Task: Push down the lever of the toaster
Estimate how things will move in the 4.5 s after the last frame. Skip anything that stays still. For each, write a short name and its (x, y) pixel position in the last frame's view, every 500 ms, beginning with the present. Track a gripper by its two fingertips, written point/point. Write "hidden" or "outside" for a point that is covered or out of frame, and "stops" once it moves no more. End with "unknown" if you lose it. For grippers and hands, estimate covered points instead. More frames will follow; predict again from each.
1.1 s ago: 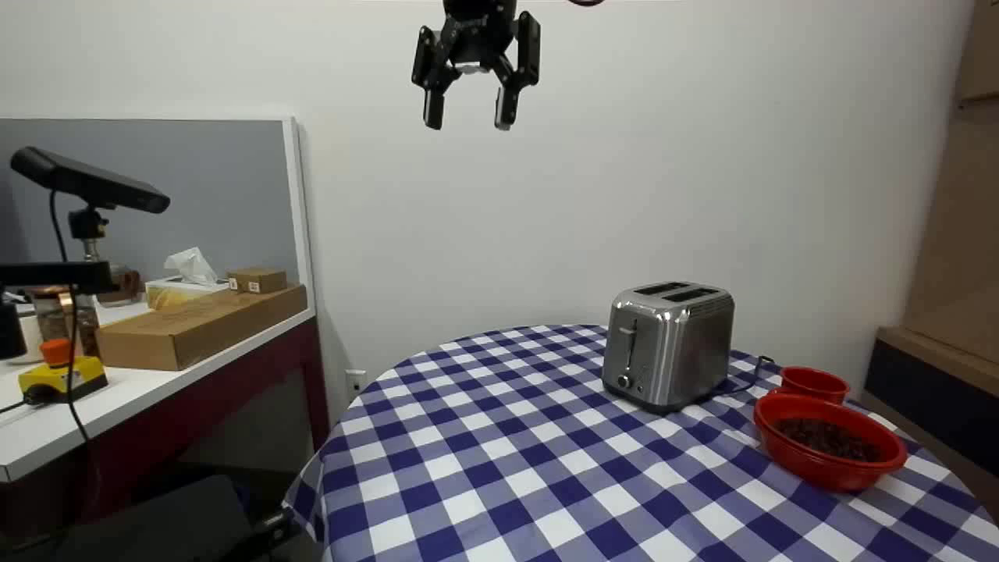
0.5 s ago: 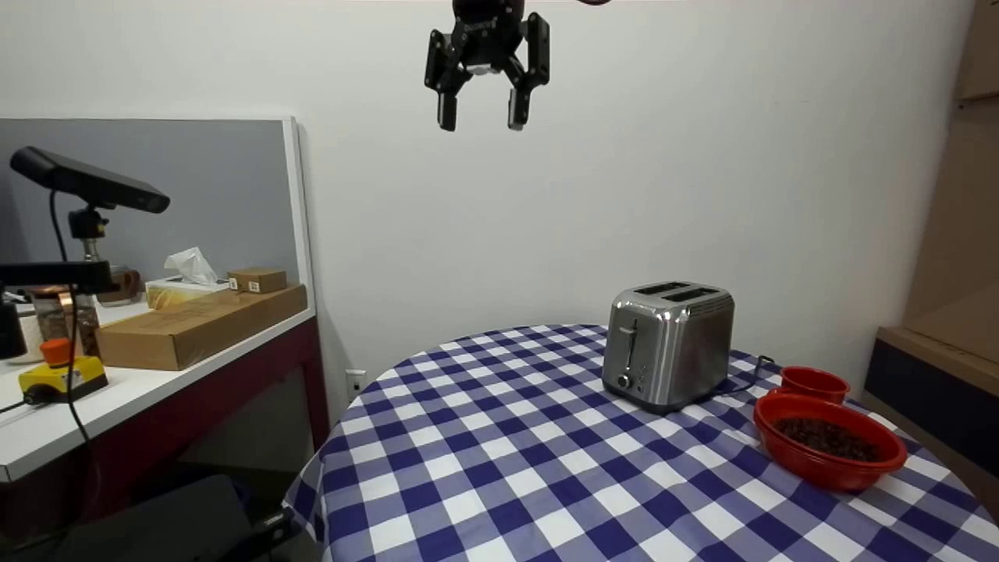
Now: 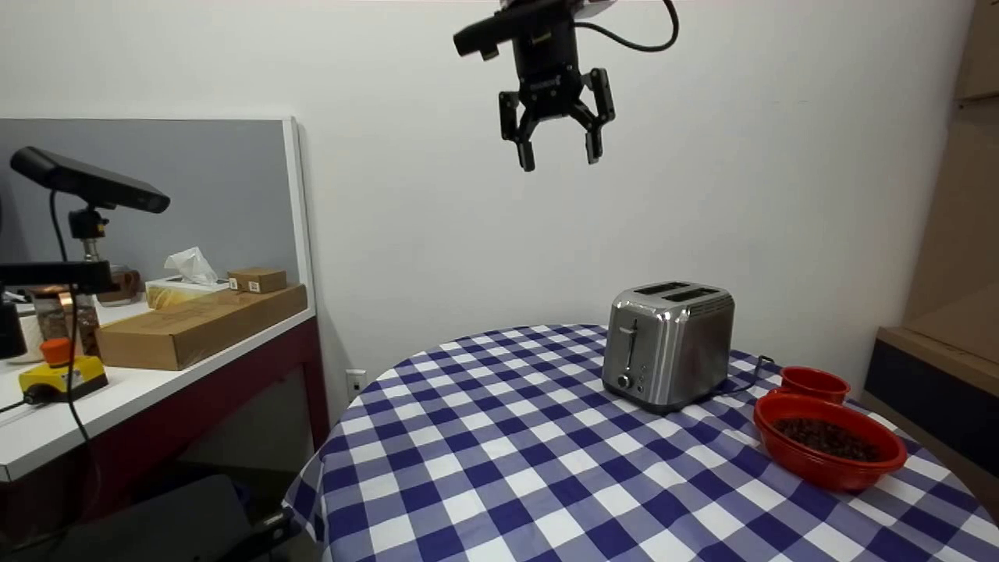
toaster lever: (626, 331) (626, 331) (626, 331) (626, 331) (626, 337) (627, 349) (627, 361) stops
gripper: (593, 163)/(534, 171) (634, 222)/(584, 225) (643, 266)/(624, 265) (631, 295)/(631, 295) (636, 323)/(636, 323) (640, 337)/(640, 337) (633, 362)/(632, 362) (637, 370)/(636, 370) (631, 377)/(615, 372) (611, 315)/(572, 305)

